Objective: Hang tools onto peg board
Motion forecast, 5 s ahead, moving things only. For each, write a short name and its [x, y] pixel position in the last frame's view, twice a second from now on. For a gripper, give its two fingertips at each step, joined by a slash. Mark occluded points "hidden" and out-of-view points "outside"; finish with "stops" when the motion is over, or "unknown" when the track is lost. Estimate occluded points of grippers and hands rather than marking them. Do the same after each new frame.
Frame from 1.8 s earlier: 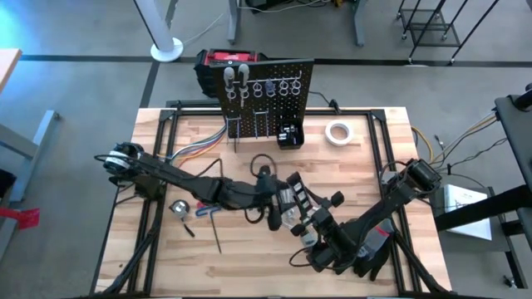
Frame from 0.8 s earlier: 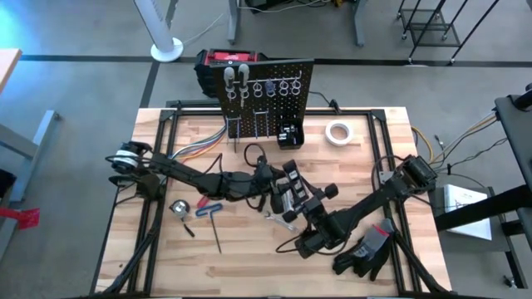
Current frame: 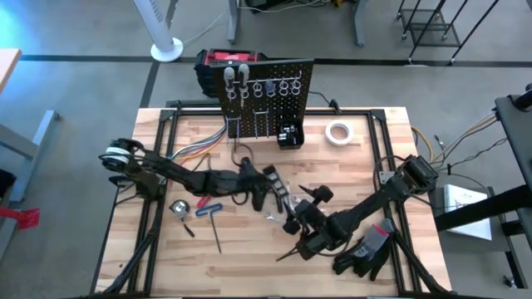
black spirit level: [278, 186] [267, 163] [266, 161] [266, 159] [263, 156] [263, 156] [263, 156] [261, 155] [260, 155] [257, 156] [252, 161]
robot's left gripper: [275, 178]/[276, 180] [265, 158]/[265, 160] [265, 157]/[266, 158] [264, 154]/[265, 156] [261, 153]/[262, 154] [262, 152]/[262, 154] [262, 151]/[263, 153] [260, 148]/[261, 149] [258, 148]/[259, 150] [259, 151]/[259, 153] [253, 160]/[253, 162]

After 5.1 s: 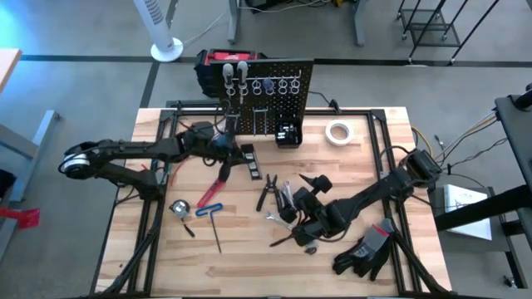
black spirit level: [251, 162] [255, 161] [247, 160] [240, 161] [251, 158] [251, 162] [255, 171] [259, 172] [259, 168] [263, 157] [267, 154]
black pegboard: [263, 97] [265, 96] [269, 93] [269, 93] [271, 93] [276, 91] stops
robot's left gripper: [252, 158]/[251, 160] [258, 152]/[258, 153] [249, 161]/[249, 163] [233, 157]/[233, 159] [254, 154]/[254, 156] [253, 161]/[252, 163] [254, 165]/[253, 168] [260, 168]/[259, 170] [257, 165]/[256, 169] [230, 137]/[234, 151] [230, 142]/[233, 153]
robot's right gripper: [282, 190]/[299, 174] [283, 188]/[299, 173] [284, 187]/[301, 172] [281, 187]/[298, 171] [280, 187]/[296, 172] [281, 181]/[297, 167] [270, 195]/[273, 184] [263, 190]/[266, 180] [263, 189]/[263, 188] [262, 181]/[263, 180] [262, 179]/[262, 178]

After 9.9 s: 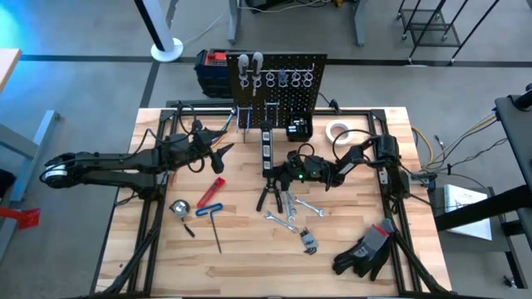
black spirit level: [267, 149] [267, 147] [266, 138] [268, 141] [263, 141] [264, 135] [265, 130] [265, 125] stops
robot's right gripper: [266, 170]/[266, 169] [264, 178]/[267, 174] [273, 182]/[278, 176] [268, 172]/[271, 166] [270, 144]/[270, 144] [264, 136]/[264, 136] [263, 130]/[263, 130] [268, 123]/[268, 123] [264, 131]/[264, 131] [275, 137]/[278, 134] [287, 165]/[288, 160]

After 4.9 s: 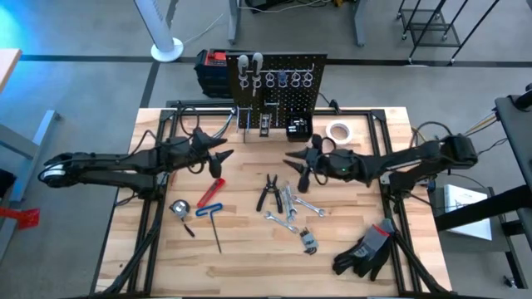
robot's left gripper: [228, 141]/[233, 150] [238, 166]/[242, 176] [250, 184]/[254, 194] [254, 184]/[258, 194] [252, 180]/[256, 191] stops
robot's right gripper: [283, 160]/[285, 154] [293, 187]/[294, 184] [305, 208]/[308, 202] [297, 202]/[300, 196] [301, 194]/[301, 194] [299, 187]/[299, 187] [296, 193]/[299, 183] [295, 194]/[297, 187] [299, 194]/[300, 188] [296, 198]/[297, 192] [296, 196]/[296, 196]

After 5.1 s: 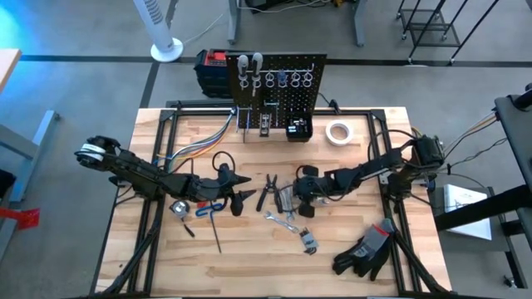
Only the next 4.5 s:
silver wrench: [309, 198] [288, 192] [282, 208] [280, 208] [279, 208] [279, 212] [279, 216] [283, 221] stops
robot's left gripper: [251, 180]/[256, 191] [256, 178]/[261, 189] [257, 183]/[261, 193] [254, 185]/[258, 196] [251, 186]/[256, 196] [250, 185]/[255, 195] [257, 192]/[260, 206] [272, 201]/[273, 215] [276, 211]/[271, 227] [285, 215]/[280, 225]
robot's right gripper: [296, 194]/[296, 194] [288, 179]/[288, 179] [280, 202]/[280, 201] [278, 214]/[283, 204] [285, 212]/[286, 211] [286, 211]/[287, 210] [278, 216]/[278, 214] [281, 221]/[280, 220] [281, 227]/[281, 226] [282, 226]/[281, 225]

